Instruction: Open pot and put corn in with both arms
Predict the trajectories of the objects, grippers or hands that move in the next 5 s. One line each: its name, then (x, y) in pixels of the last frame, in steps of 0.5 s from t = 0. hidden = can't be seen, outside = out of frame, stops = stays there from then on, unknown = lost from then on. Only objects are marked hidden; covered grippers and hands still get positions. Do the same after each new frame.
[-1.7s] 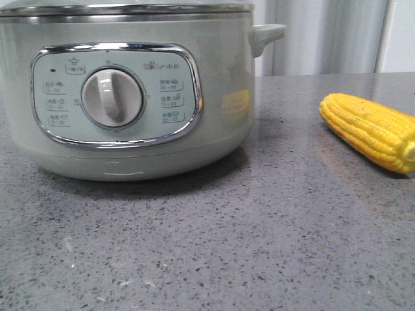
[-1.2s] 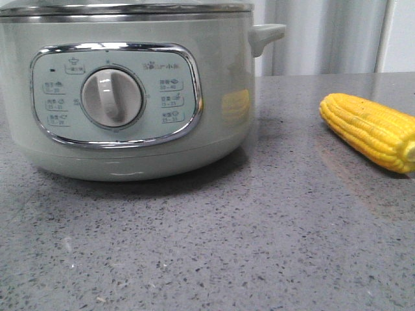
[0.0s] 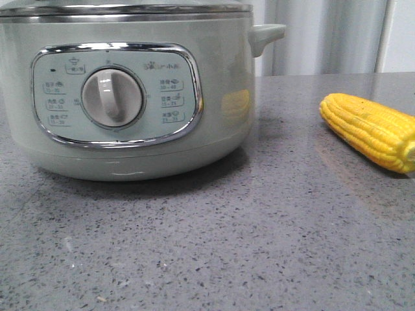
glass pot lid: (122, 6) hidden hidden hidden hidden hidden (3, 115) (6, 134) (8, 143) stops

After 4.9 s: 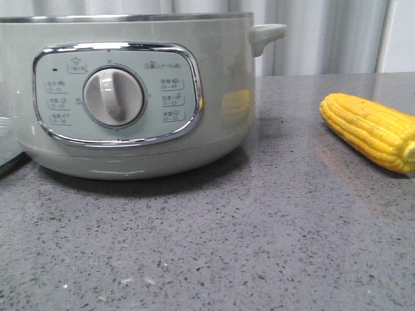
yellow corn cob: (372, 132) (371, 132) (369, 132) (368, 128) (365, 33) hidden (175, 6) (175, 6) (168, 6) hidden hidden

